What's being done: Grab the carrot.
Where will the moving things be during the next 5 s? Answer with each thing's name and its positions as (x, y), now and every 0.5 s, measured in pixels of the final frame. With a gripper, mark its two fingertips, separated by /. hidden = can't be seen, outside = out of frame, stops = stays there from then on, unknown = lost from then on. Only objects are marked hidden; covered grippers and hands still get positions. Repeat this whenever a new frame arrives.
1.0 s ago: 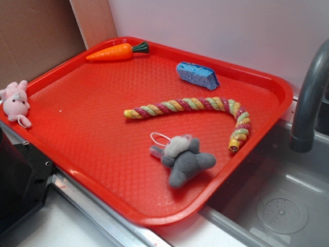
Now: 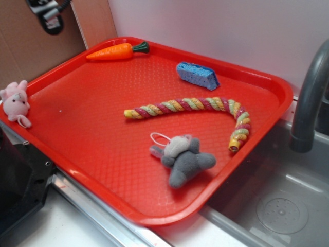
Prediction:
orange toy carrot: (119, 52) (119, 52) (119, 52) (120, 52) (126, 49) (134, 48) (135, 50) (134, 50) (134, 50) (134, 50) (122, 56)
robot's right gripper: (47, 13)/(60, 27) (103, 37)/(107, 55) (102, 40)/(104, 58) (102, 40)/(103, 58) (107, 49)/(108, 67) (112, 49)/(114, 67) (115, 52)/(116, 65) (104, 35)/(106, 55) (113, 28)/(114, 50) (129, 26)/(128, 50) (141, 44)/(138, 66)

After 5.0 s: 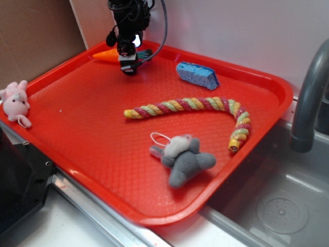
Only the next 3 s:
orange toy carrot: (122, 56) (120, 59) (119, 57) (115, 60) (110, 63) (85, 41) (45, 3)
robot's right gripper: (141, 44)/(138, 66) (142, 49)/(138, 70) (140, 55)/(136, 74) (136, 62)/(134, 71) (135, 61)/(133, 71) (123, 50)/(123, 60) outside

